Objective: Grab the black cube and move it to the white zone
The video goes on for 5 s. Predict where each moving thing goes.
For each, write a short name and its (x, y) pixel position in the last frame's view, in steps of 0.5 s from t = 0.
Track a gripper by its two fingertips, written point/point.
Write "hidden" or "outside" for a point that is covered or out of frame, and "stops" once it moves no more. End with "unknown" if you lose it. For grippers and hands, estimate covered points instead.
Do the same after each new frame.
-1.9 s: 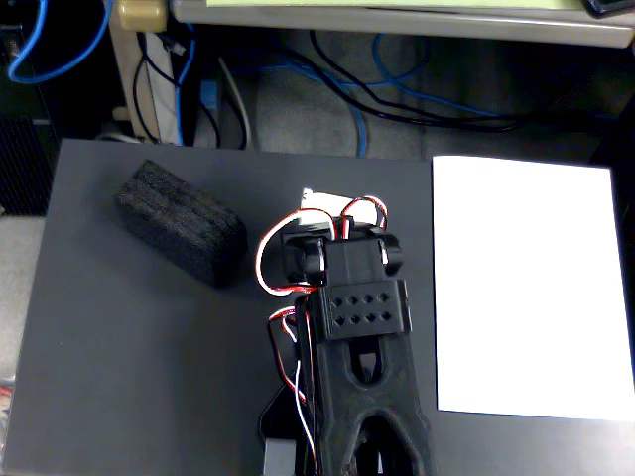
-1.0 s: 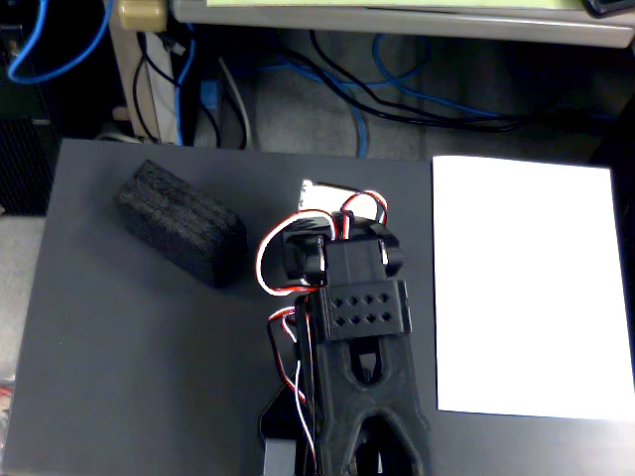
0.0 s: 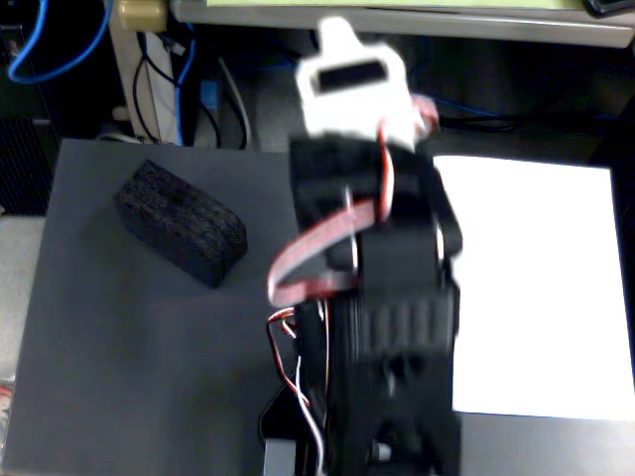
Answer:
black foam block: (182, 223) (182, 223) (182, 223) (182, 223) (182, 223) (182, 223) (182, 223) (182, 223) (184, 220) (193, 214) (206, 208)
white robot gripper: (332, 20)/(338, 36) (151, 48)/(175, 46) (82, 140)/(132, 144) (154, 154)/(201, 142) (192, 166)/(243, 142) (140, 219)/(215, 185) (141, 264)/(219, 202) (147, 222)/(232, 174) (160, 253)/(238, 202) (179, 256)/(239, 211) (189, 244)/(239, 210)

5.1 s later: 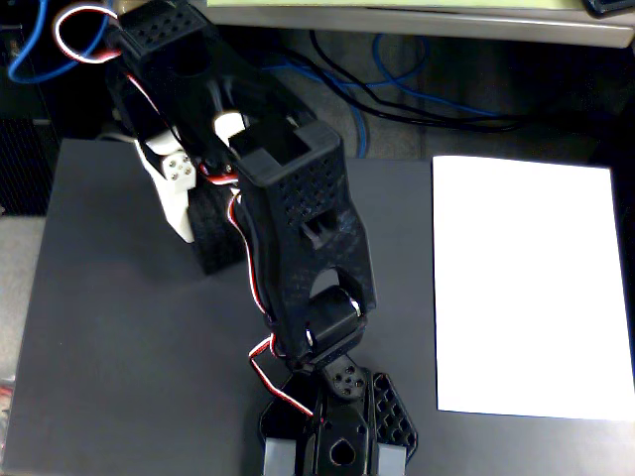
black foam block: (208, 207) (227, 113) hidden (612, 221) (617, 251) (556, 189) (526, 167) (543, 206) (559, 245) (573, 257) (585, 250)
white robot gripper: (190, 241)/(239, 209) (207, 109)/(261, 109) (429, 103)/(476, 128) (587, 199)/(620, 235) (597, 235)/(620, 279) (534, 172)/(562, 205) (507, 146)/(530, 175) (530, 177)/(537, 210) (554, 208)/(543, 246) (569, 218)/(552, 257) (579, 214)/(563, 251)

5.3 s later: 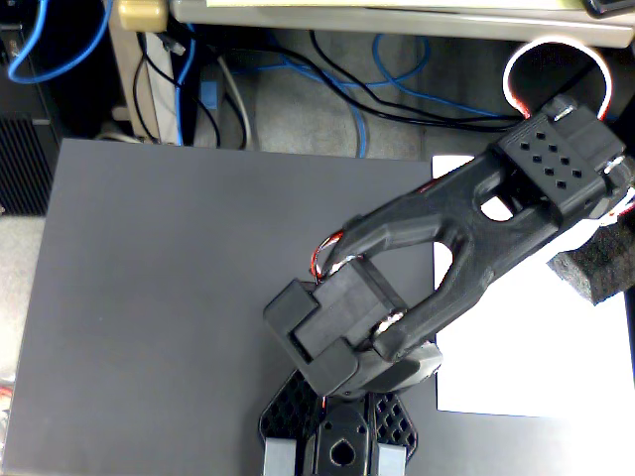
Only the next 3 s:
black foam block: (592, 246) (603, 239) (587, 248) (600, 276) stops
white robot gripper: (584, 212)/(570, 248) (595, 209)/(581, 243) (585, 176)/(561, 255) (596, 129)/(597, 182) (501, 159)/(492, 192) (441, 197)/(431, 218) (411, 232)/(405, 246)

